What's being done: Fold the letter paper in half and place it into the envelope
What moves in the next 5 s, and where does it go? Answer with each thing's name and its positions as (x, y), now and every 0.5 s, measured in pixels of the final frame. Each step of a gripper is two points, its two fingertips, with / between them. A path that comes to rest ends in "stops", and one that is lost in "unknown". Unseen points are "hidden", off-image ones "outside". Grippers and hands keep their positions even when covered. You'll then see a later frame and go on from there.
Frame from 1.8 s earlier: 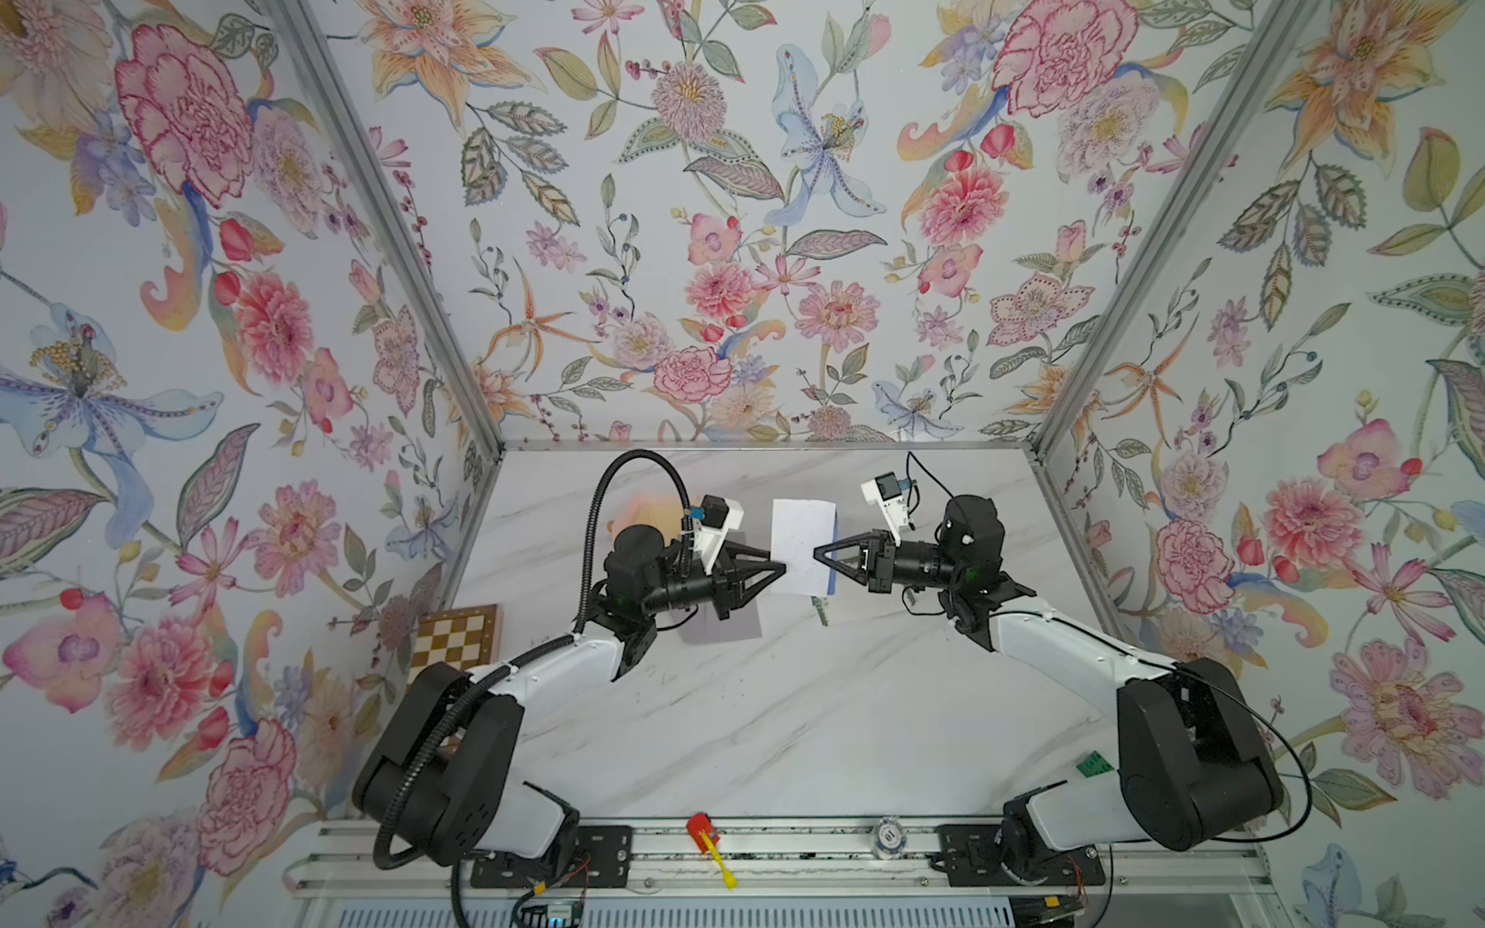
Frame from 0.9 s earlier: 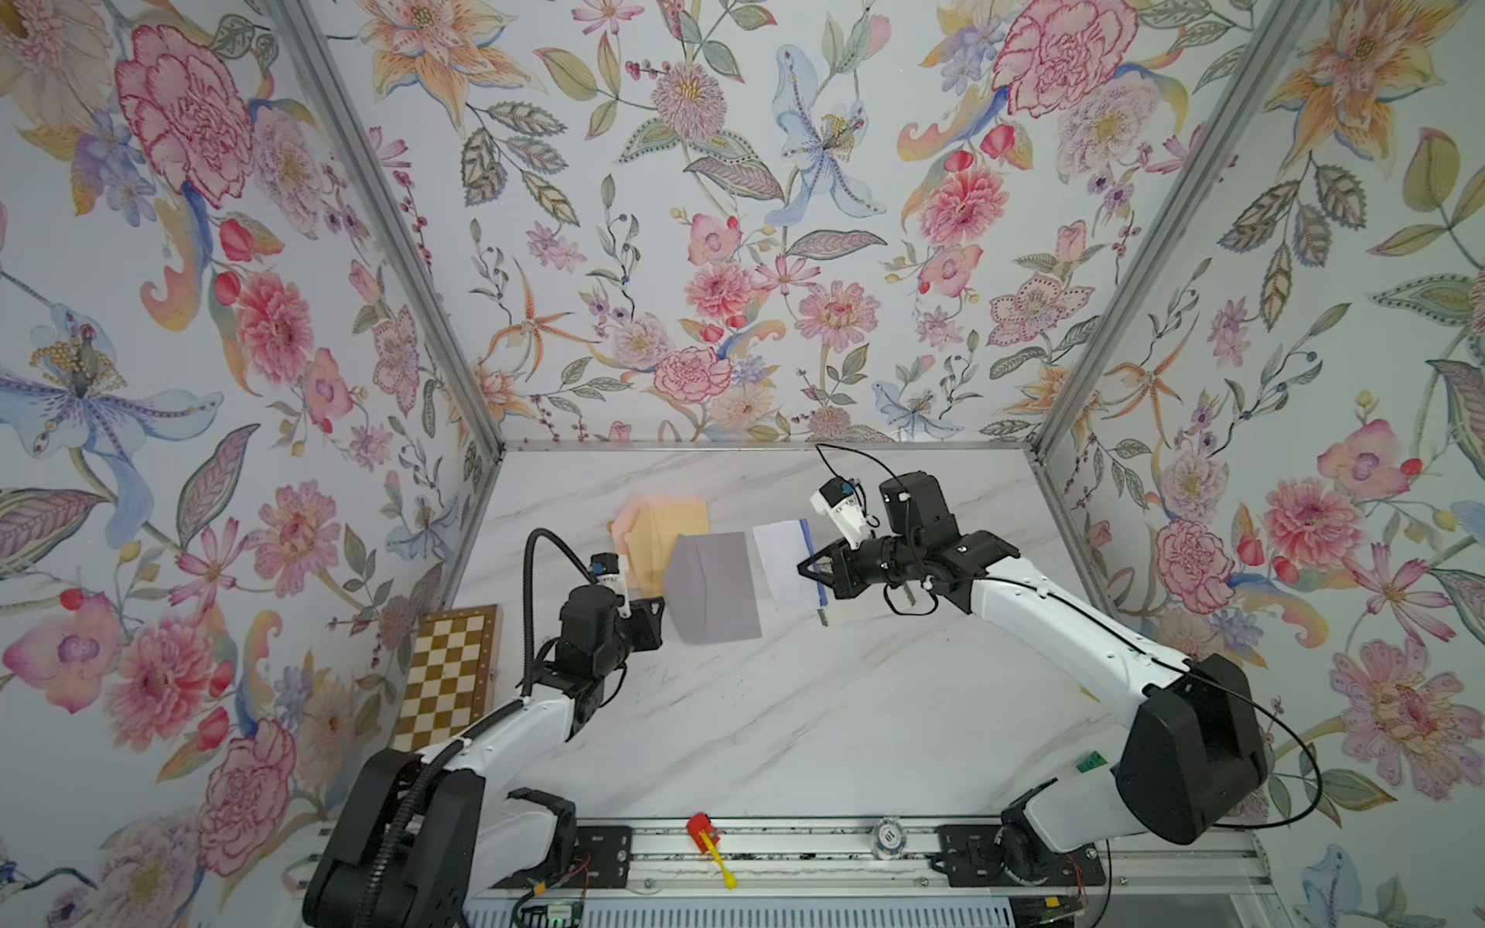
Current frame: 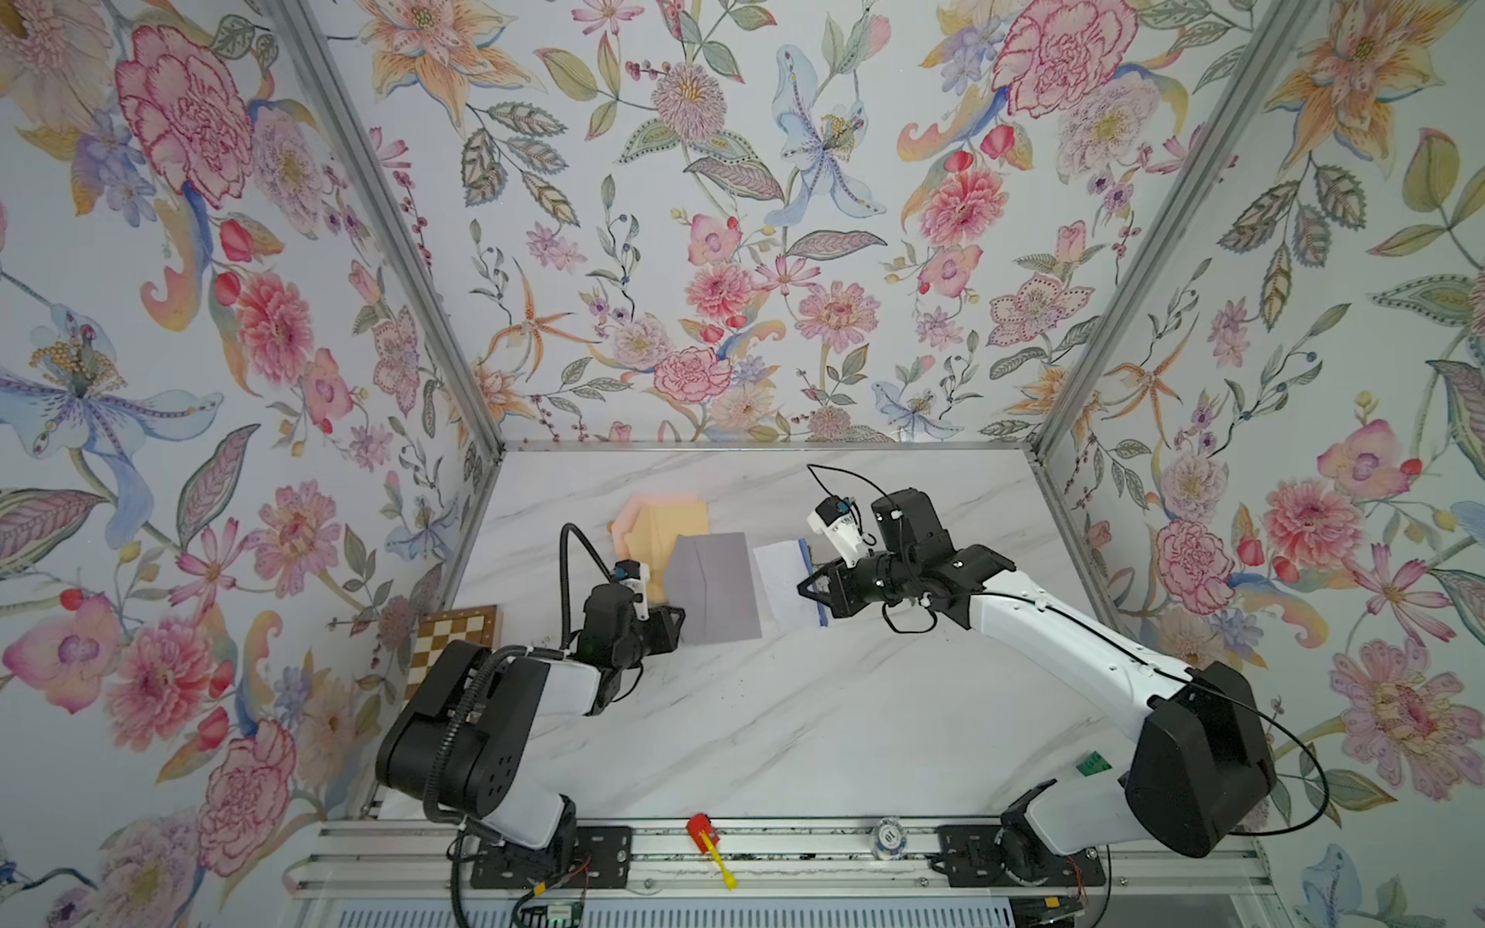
white letter paper with blue edge: (789, 585) (791, 587) (796, 547) (812, 530) (870, 605) (905, 650) stops
grey envelope: (712, 587) (712, 587) (721, 552) (730, 529) (736, 552) (745, 571) (749, 588) (744, 612) stops
left gripper: (684, 608)/(682, 619) (691, 603)/(689, 610) (707, 562)/(705, 568) (720, 532)/(717, 537) (722, 549)/(720, 554) (729, 564)/(726, 568) (727, 573)/(725, 578) (707, 579)/(705, 586) (701, 565)/(699, 572) (717, 580)/(715, 587) (731, 591)/(729, 598)
right gripper: (796, 587)/(798, 592) (798, 589)/(801, 594) (814, 554)/(816, 559) (828, 531)/(830, 536) (838, 550)/(838, 561) (870, 566)/(867, 579) (908, 583)/(907, 596) (911, 610)/(913, 623) (912, 615)/(916, 629) stops

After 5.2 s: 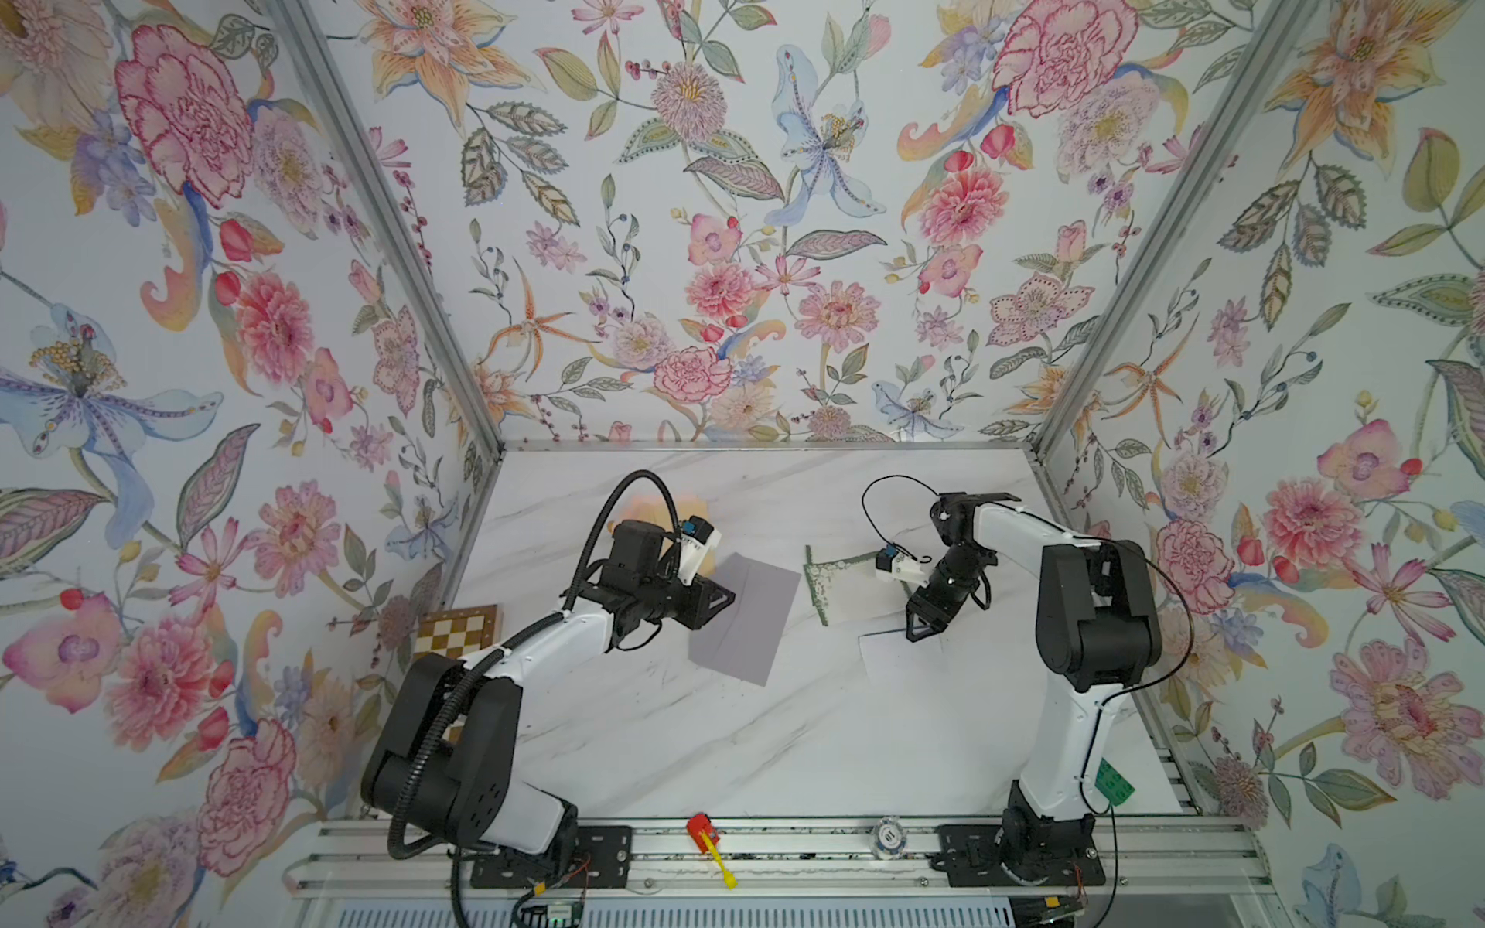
white letter paper with blue edge: (903, 654) (899, 659) (896, 665) (890, 667) (884, 668) (877, 668) (875, 668) (875, 666) (882, 652) (872, 619) (863, 612)
left gripper: (736, 594)/(733, 601) (746, 600)/(744, 607) (768, 612)/(766, 619) (823, 640)/(820, 647) (881, 671)/(877, 678) (877, 673)/(872, 680) (877, 673)/(872, 680) (877, 673)/(872, 680) (858, 657)/(854, 666) (826, 636)/(819, 645) (838, 629)/(831, 638)
right gripper: (907, 631)/(910, 640) (906, 639)/(908, 648) (903, 646)/(906, 655) (907, 648)/(909, 657) (912, 650)/(914, 657) (907, 662)/(912, 668) (905, 666)/(910, 673) (907, 661)/(912, 668) (900, 645)/(903, 652) (893, 617)/(893, 624) (882, 612)/(884, 619)

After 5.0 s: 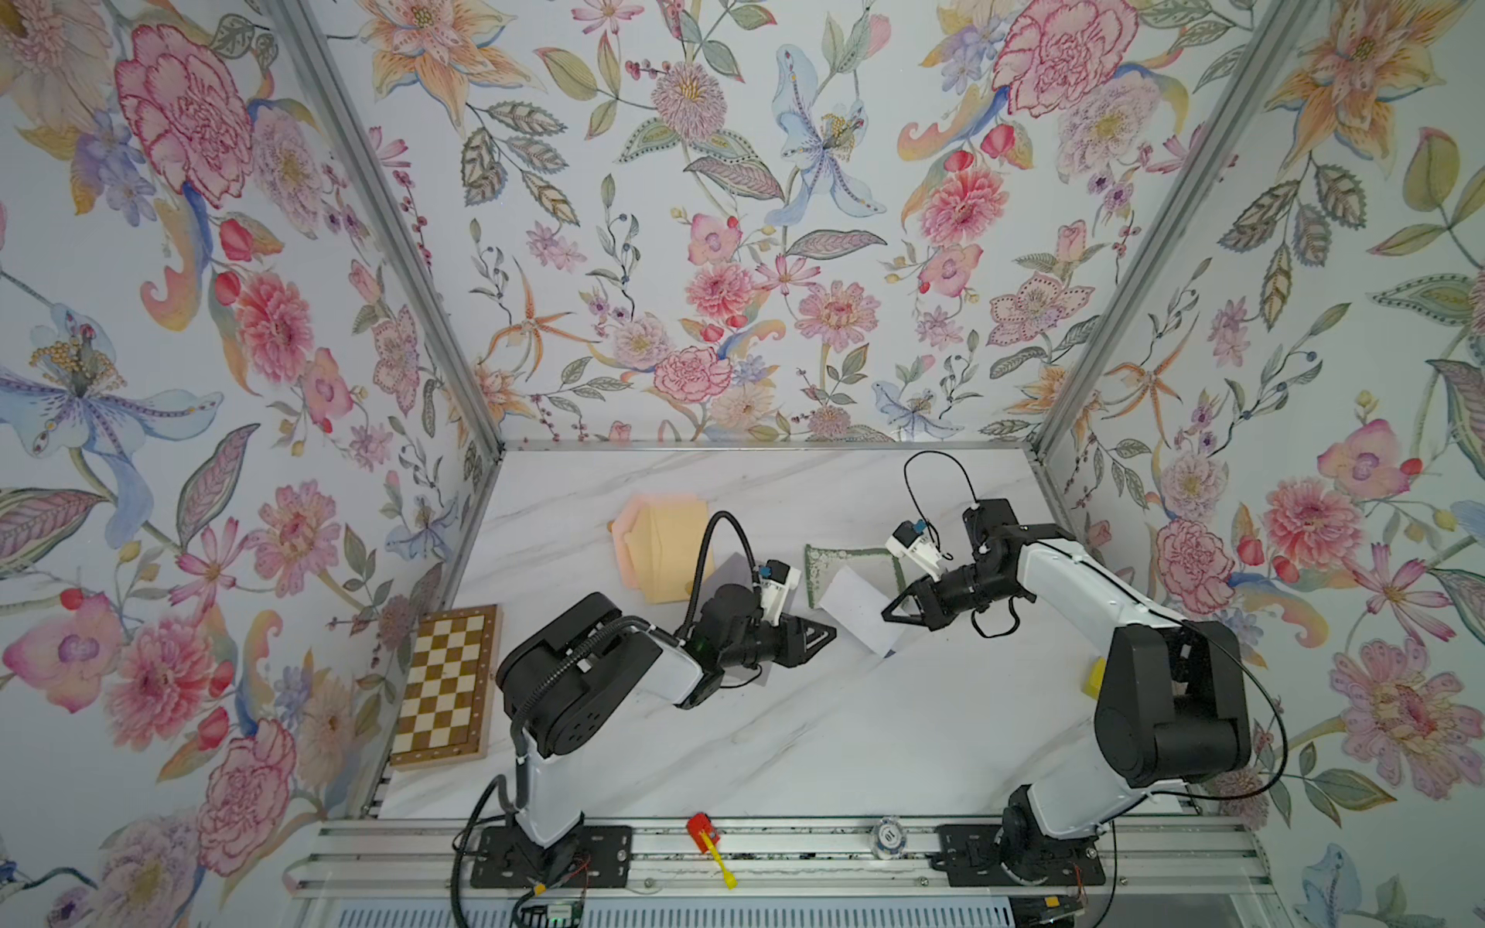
white letter paper with blue edge: (863, 612) (851, 619) (844, 629) (837, 634) (833, 645) (831, 649) (836, 632) (849, 594) stops
left gripper: (838, 629)/(831, 638) (835, 629)/(831, 640) (830, 629)/(826, 639) (824, 638)/(819, 647) (824, 636)/(819, 645) (821, 636)/(817, 644) (822, 620)/(820, 627) (835, 582)/(833, 587) (833, 603)/(831, 608) stops
right gripper: (882, 612)/(884, 619) (868, 622)/(870, 626) (860, 629)/(863, 636) (854, 634)/(856, 641) (849, 646)/(851, 653) (845, 650)/(848, 658) (852, 618)/(853, 633) (872, 545)/(863, 573) (856, 569)/(849, 597) (854, 575)/(842, 606) (845, 588)/(844, 600)

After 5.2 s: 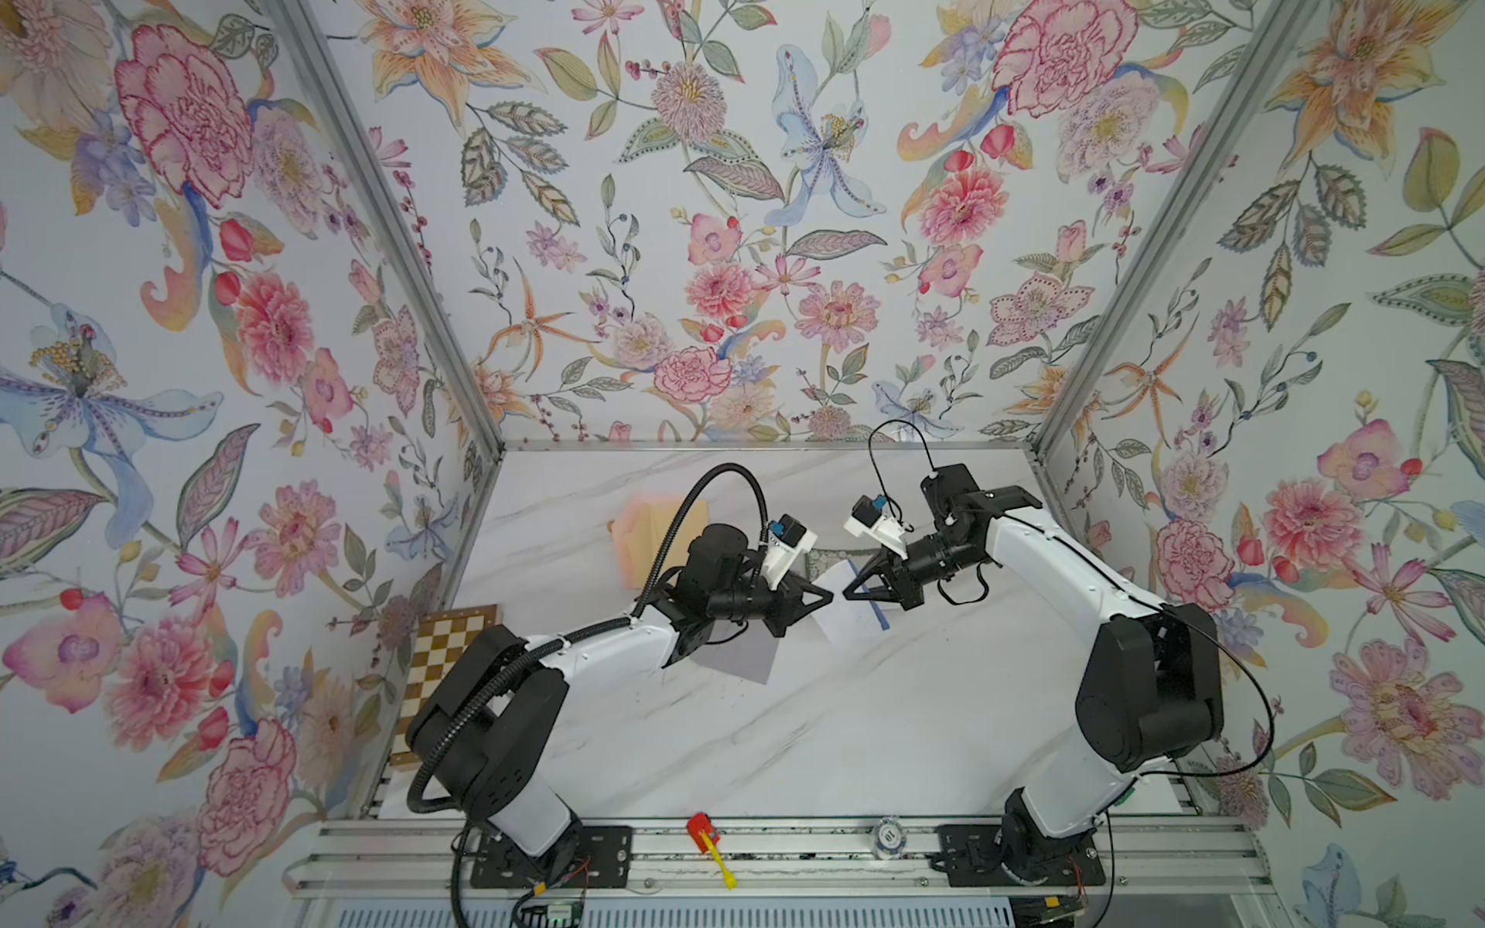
white letter paper with blue edge: (845, 603) (842, 603) (840, 601) (829, 592) (826, 594) (826, 600) (831, 585) (825, 563) (796, 531) (787, 552) (780, 578)
grey envelope: (742, 617) (742, 617) (742, 617) (742, 617) (742, 617) (742, 617) (742, 604) (746, 591) (756, 583) (757, 595) (758, 608)
left gripper: (835, 596)/(833, 601) (821, 594)/(819, 603) (694, 601)/(691, 615) (696, 612)/(694, 624) (709, 612)/(707, 624) (710, 608)/(708, 615) (711, 593)/(709, 599) (720, 575)/(718, 580) (743, 551)/(741, 558) (749, 564)/(747, 570) (754, 580)/(752, 585)
right gripper: (842, 592)/(845, 599) (842, 592)/(845, 596) (840, 589)/(842, 594) (831, 581)/(834, 587) (828, 582)/(831, 589) (828, 589)/(831, 596) (834, 573)/(836, 579) (832, 555)/(834, 560) (815, 535)/(818, 542) (804, 555)/(806, 562) (792, 578)/(794, 585)

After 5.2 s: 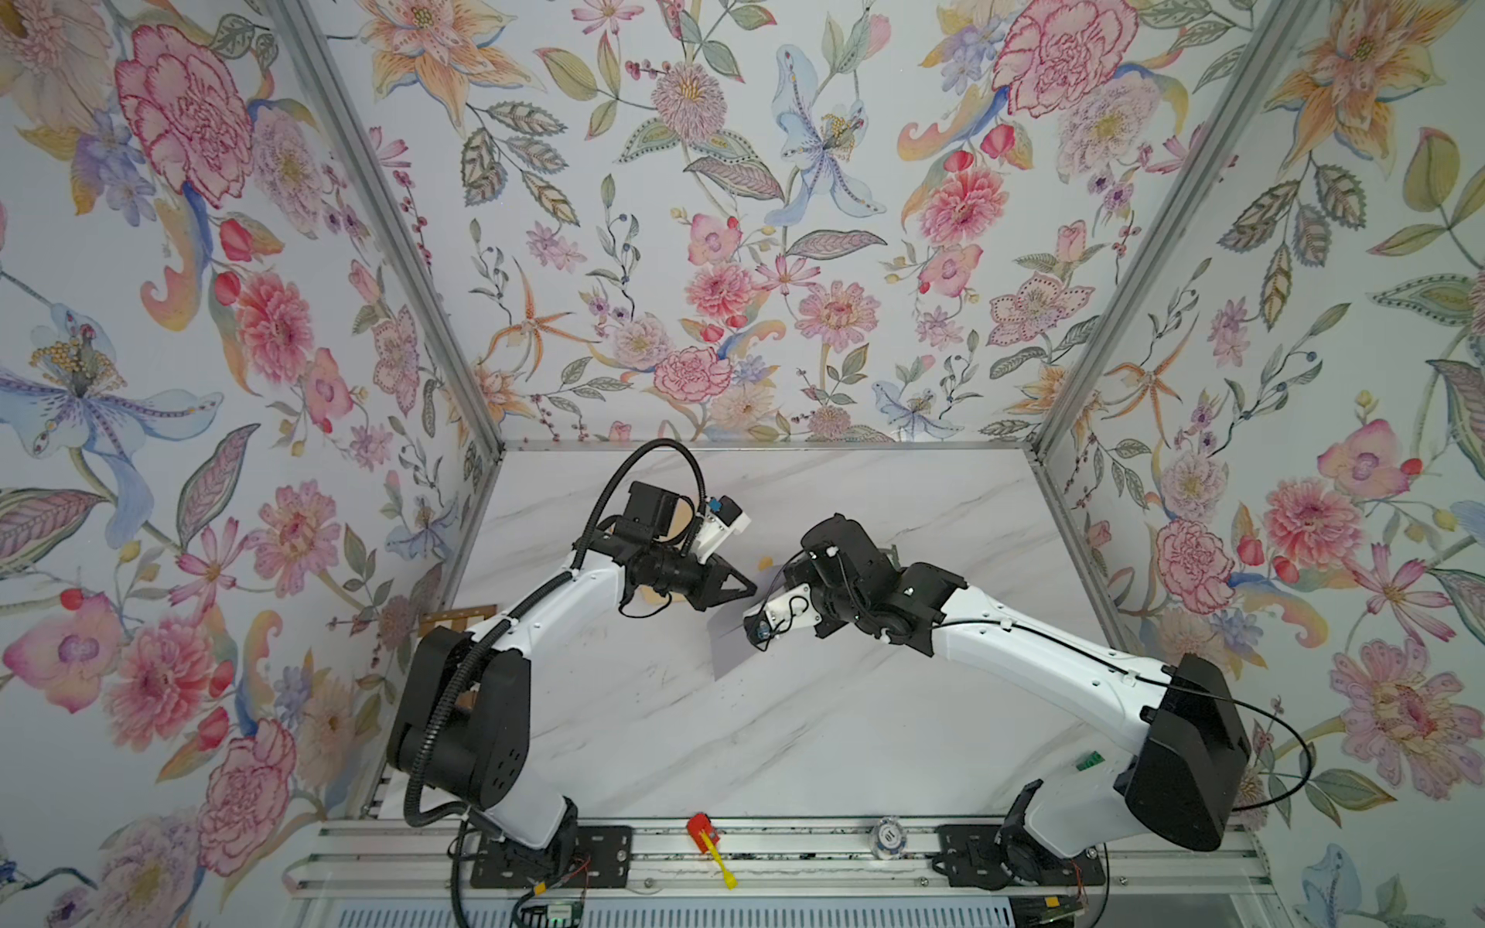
white letter paper with blue edge: (777, 589) (775, 601) (787, 601) (786, 604) (782, 610) (777, 617) stops
left gripper: (756, 587)/(754, 592) (760, 592)/(758, 597) (767, 595)/(765, 600) (773, 601)/(770, 606) stops
right gripper: (787, 589)/(789, 596) (783, 596)/(786, 603) (798, 594)/(800, 601) (795, 598)/(797, 605) (791, 606)/(794, 612) (784, 610)/(787, 617) (785, 610)/(787, 617) (787, 608)/(789, 615) (784, 612)/(786, 619) stops

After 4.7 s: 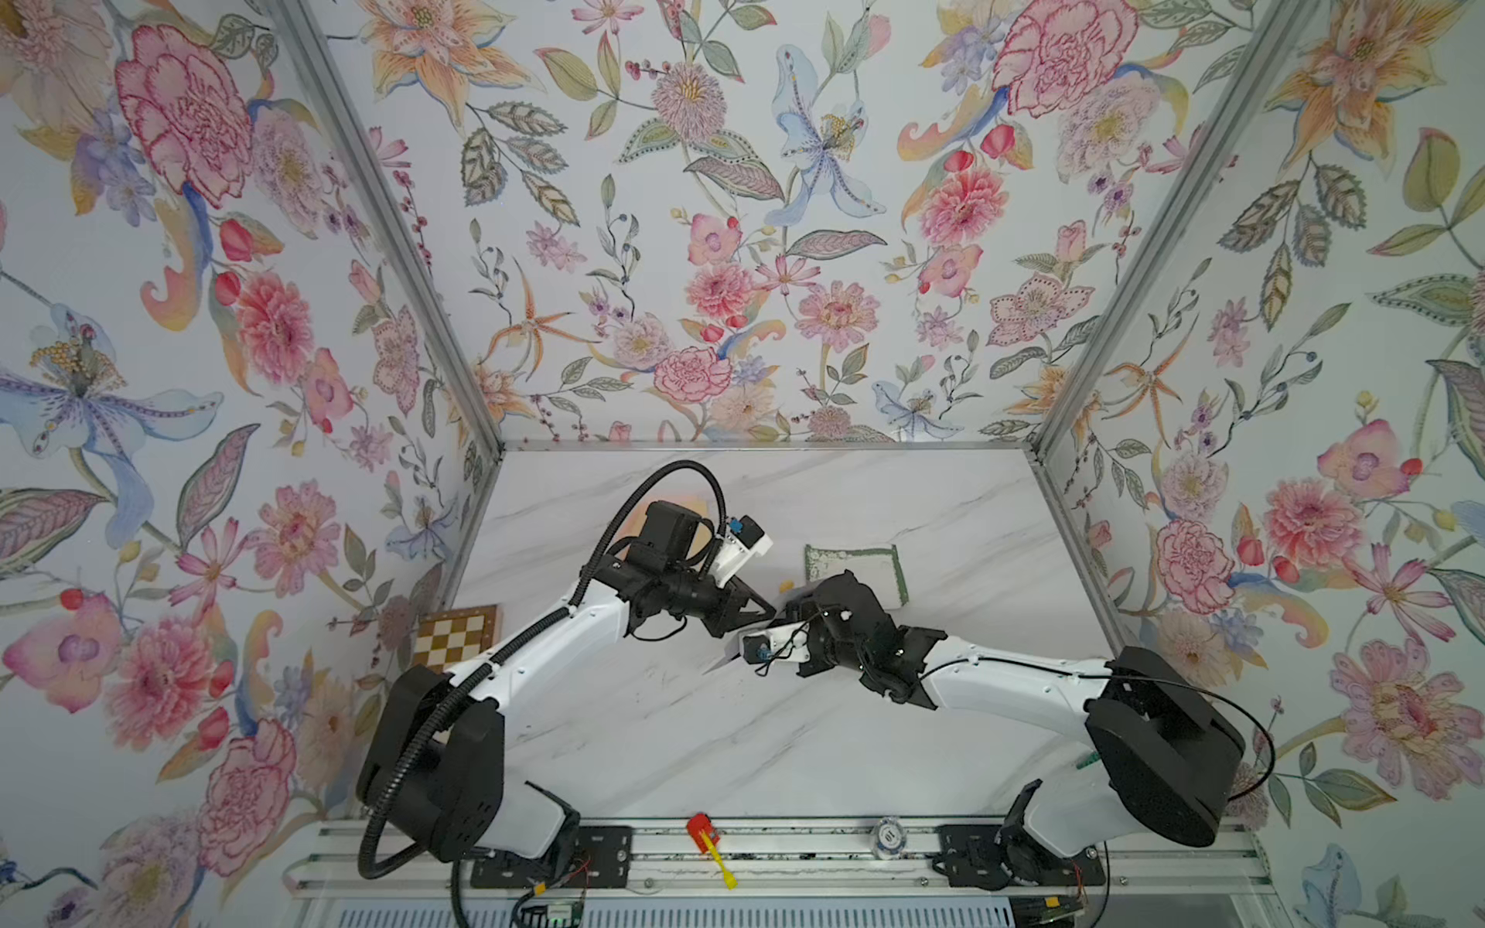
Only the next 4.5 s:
white letter paper with blue edge: (773, 624) (775, 632) (770, 638) (771, 639) (772, 646) (773, 653) (764, 663) (754, 670) stops
grey envelope: (768, 622) (773, 627) (773, 631) (773, 632) (773, 648) (771, 656) (762, 665) (752, 672) stops
left gripper: (777, 610)/(775, 615) (777, 613)/(775, 617) (777, 615)/(775, 619) (777, 615)/(775, 620) (769, 625)/(767, 630) (764, 628)/(762, 633) (747, 632)/(744, 638) (731, 639)/(728, 646) (721, 644)/(719, 651) (714, 639)/(711, 646)
right gripper: (784, 615)/(787, 622) (784, 627)/(786, 634) (775, 636)/(777, 643) (776, 633)/(778, 646) (787, 621)/(790, 661) (815, 621)/(803, 670) (809, 627)/(798, 662) (797, 637)/(788, 660) (787, 650)/(778, 665) (782, 653)/(773, 664)

